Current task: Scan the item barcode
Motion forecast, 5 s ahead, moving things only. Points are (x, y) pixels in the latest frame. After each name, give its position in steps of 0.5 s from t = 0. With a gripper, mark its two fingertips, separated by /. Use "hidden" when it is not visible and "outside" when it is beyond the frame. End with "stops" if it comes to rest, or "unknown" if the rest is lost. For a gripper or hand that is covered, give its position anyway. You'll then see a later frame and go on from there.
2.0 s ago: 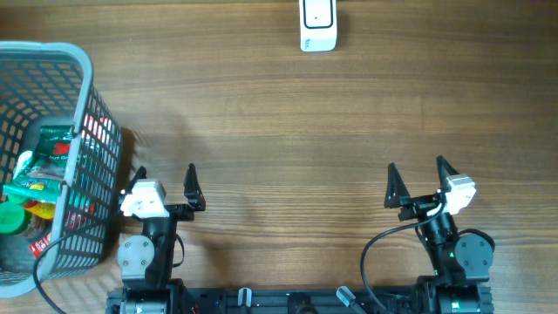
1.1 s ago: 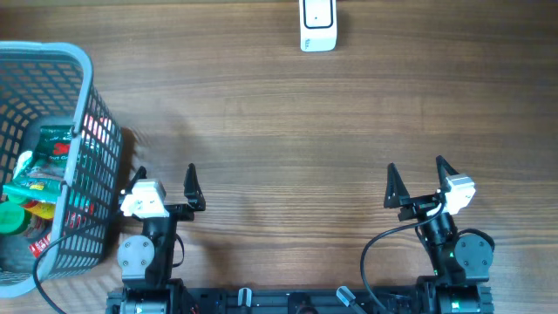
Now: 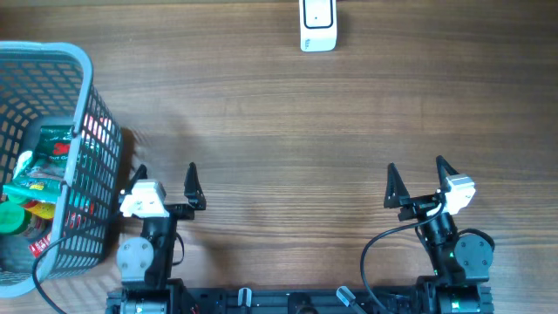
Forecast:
green 3M gloves packet: (58, 166) (58, 166) (58, 166) (58, 166) (58, 166) (53, 160) (52, 132) (115, 121) (159, 147) (179, 119) (214, 125)
small red and white packet: (94, 130) (94, 130) (94, 130) (94, 130) (94, 130) (90, 129) (75, 126) hidden (75, 133) stops
robot's left gripper: (145, 166)/(191, 164) (136, 147)/(191, 160) (107, 105)/(167, 105) outside/(31, 73) (17, 210)/(24, 156) (50, 188)/(52, 164) outside (137, 184)/(137, 184) (144, 175)/(144, 175) (141, 144)/(142, 143) (232, 158)/(233, 158)

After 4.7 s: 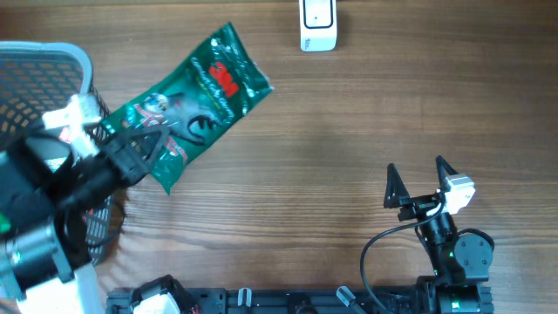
green 3M gloves packet: (187, 109) (227, 134) (266, 158) (289, 173) stops
robot's left gripper: (165, 129)/(165, 129) (235, 161)/(241, 159) (220, 167)/(256, 156) (181, 137)/(224, 131) (111, 96)/(164, 79) (33, 80)/(90, 43) outside/(10, 36) outside outside (24, 217)/(26, 170) (25, 208)/(26, 186)

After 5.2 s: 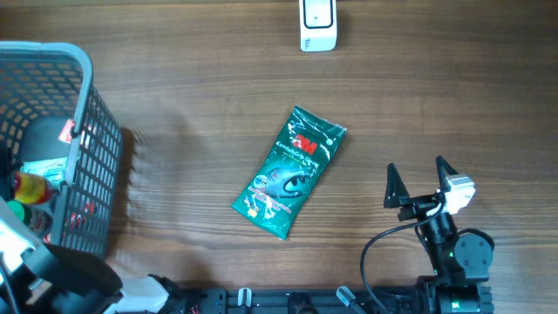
red sauce bottle with yellow label: (24, 187) (96, 108) (177, 78) (216, 101) (242, 117) (252, 124) stops
robot's left gripper: (6, 195)/(6, 175) outside (159, 83)/(174, 68) (216, 113)/(235, 110) (238, 112)/(259, 109) (221, 99)/(266, 90) (104, 42)/(164, 10) outside/(34, 29) outside outside (27, 236)/(10, 196)

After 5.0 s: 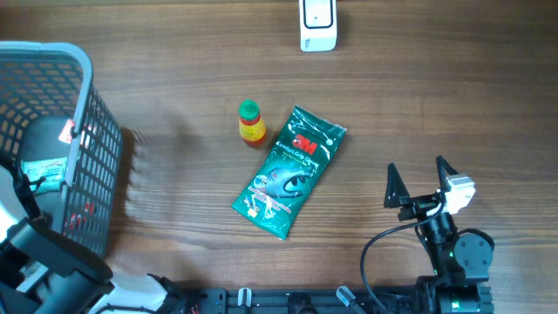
jar with green lid: hidden hidden (17, 197) (74, 110) (184, 120) hidden hidden (228, 179) stops
robot's left gripper: (27, 236)/(10, 196) (27, 244)/(14, 218) (15, 215)/(5, 189) (31, 81)/(27, 48) (200, 161)/(222, 141) (221, 187)/(243, 157) (154, 139)/(176, 88) outside (15, 186)/(16, 138) (51, 197)/(56, 158) (61, 192)/(63, 168)

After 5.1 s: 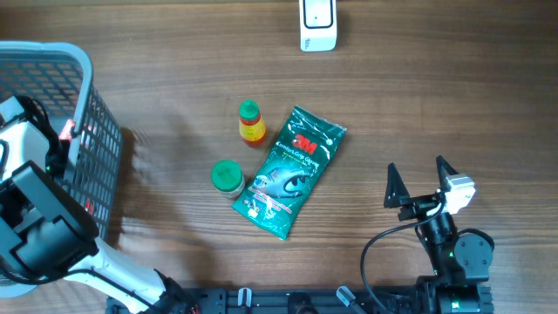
light teal wipes packet: hidden hidden (39, 108) (82, 100) (296, 85) (350, 137) (350, 153) stops
robot's left gripper: (61, 190)/(62, 169) (61, 181)/(61, 163) (51, 136)/(50, 114) (27, 116)/(25, 93) (287, 115)/(304, 108) (342, 150)/(362, 148) (328, 156)/(356, 151) (166, 105)/(219, 69) outside (18, 151)/(41, 107) (48, 158)/(65, 124)

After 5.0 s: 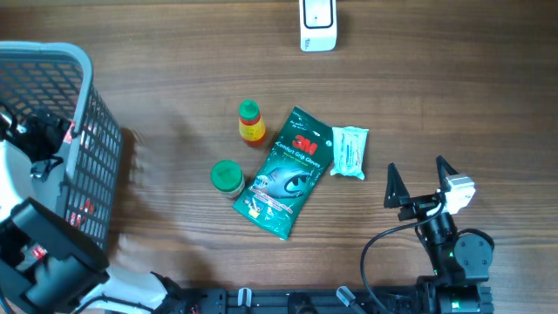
small red and white packet: (75, 133) (78, 133) (82, 133) (92, 100) (243, 124) (322, 178) (330, 194) stops
robot's left gripper: (48, 158)/(65, 124) (69, 160)/(80, 134) (84, 139)/(85, 139) (7, 110)/(8, 109) (243, 125)/(243, 125) (328, 189)/(334, 189) (312, 180)/(352, 184) (236, 105)/(286, 104) outside outside (69, 244)/(37, 221)

